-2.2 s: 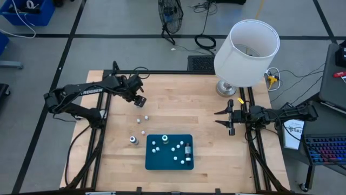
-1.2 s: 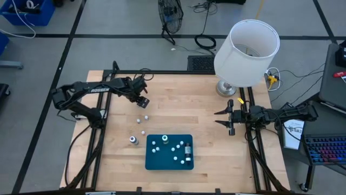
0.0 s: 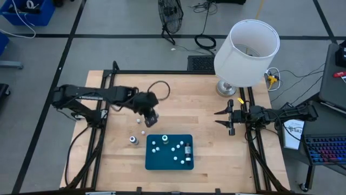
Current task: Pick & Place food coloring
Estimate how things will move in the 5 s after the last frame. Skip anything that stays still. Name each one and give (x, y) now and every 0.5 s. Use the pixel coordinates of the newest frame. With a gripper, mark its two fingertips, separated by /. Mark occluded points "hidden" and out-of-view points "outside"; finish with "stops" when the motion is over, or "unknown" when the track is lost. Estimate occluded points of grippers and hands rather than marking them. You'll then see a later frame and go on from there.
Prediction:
dark bottle with white cap: (155, 114) hidden hidden hidden hidden hidden hidden (160, 139) stops
robot's left gripper: (154, 110)/(156, 114) (158, 132)/(159, 137) (160, 134)/(161, 139) (160, 136)/(162, 141) (161, 136)/(163, 141) (160, 135)/(163, 142) (163, 132)/(165, 142) (133, 130)/(138, 139) (130, 132)/(136, 139) (130, 136)/(136, 142) (129, 136)/(135, 142)

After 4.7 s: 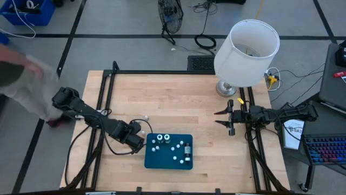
labelled bottle with white cap: hidden hidden hidden (143, 143) (154, 150) (169, 153) (170, 152) (169, 153) (168, 157) (171, 161) (174, 164)
robot's left gripper: (129, 136)/(135, 142) (134, 140)/(137, 144) (134, 141)/(135, 143) (141, 143)/(142, 146) (152, 150)/(152, 152) (168, 151)/(168, 154) (168, 151)/(168, 154) (167, 153)/(167, 155) (166, 153)/(166, 158) (165, 156)/(165, 162) (164, 159)/(164, 163)

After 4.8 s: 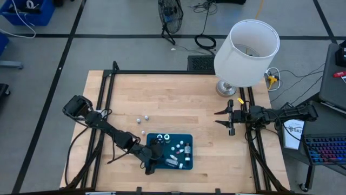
robot's left gripper: (166, 158)/(165, 163) (145, 133)/(147, 136) (134, 116)/(140, 121) (135, 117)/(141, 122) (136, 117)/(141, 121) (137, 119)/(141, 122) (139, 121)/(141, 123) (153, 141)/(153, 144) (158, 154)/(159, 157) (159, 156)/(159, 158) (157, 155)/(158, 161)

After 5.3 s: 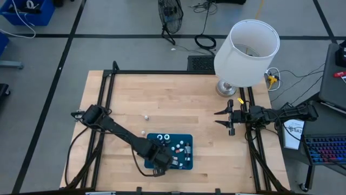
robot's left gripper: (161, 156)/(162, 162) (160, 153)/(161, 158) (144, 125)/(148, 131) (143, 112)/(148, 118) (145, 113)/(150, 118) (145, 116)/(150, 121) (145, 114)/(149, 119) (146, 113)/(150, 118) (144, 114)/(149, 119) (144, 115)/(148, 119) (147, 116)/(148, 117)

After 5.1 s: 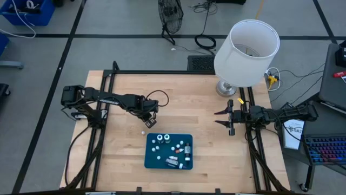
robot's left gripper: (147, 116)/(148, 117) (151, 120)/(152, 121) (156, 140)/(157, 142) (168, 149)/(168, 150) (167, 149)/(167, 152) (169, 148)/(170, 153) (145, 124)/(148, 128) (140, 128)/(143, 134) stops

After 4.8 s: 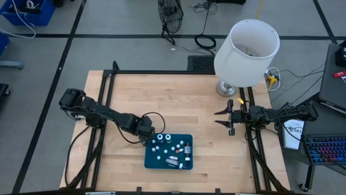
small white-capped dropper bottle: hidden hidden hidden (160, 157) hidden hidden hidden hidden (175, 158) stops
small white-capped dropper bottle: (174, 158) (174, 158) (174, 158) (174, 158) hidden hidden (180, 160) stops
robot's left gripper: (141, 129)/(145, 134) (142, 130)/(144, 133) (142, 129)/(143, 131) (152, 140)/(153, 142) (167, 157)/(167, 159) (171, 154)/(171, 156) (172, 154)/(171, 158) (172, 151)/(172, 155) (172, 146)/(172, 151) (161, 129)/(160, 133) (138, 116)/(138, 120)

